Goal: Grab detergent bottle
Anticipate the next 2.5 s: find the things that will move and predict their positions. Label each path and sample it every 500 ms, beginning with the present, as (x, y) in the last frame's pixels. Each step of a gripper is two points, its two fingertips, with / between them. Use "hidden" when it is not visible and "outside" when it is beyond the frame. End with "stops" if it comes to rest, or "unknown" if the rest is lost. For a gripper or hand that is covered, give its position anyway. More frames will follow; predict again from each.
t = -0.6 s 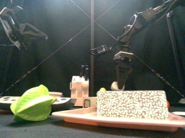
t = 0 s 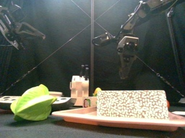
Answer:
left gripper: (44, 38)/(44, 37) (44, 38)/(44, 36) (47, 38)/(46, 36) (47, 40)/(46, 38) stops
right gripper: (122, 78)/(124, 79) (115, 75)/(117, 75) (109, 85)/(116, 87) (105, 93)/(117, 94) (104, 100)/(117, 102) (104, 102)/(116, 103)

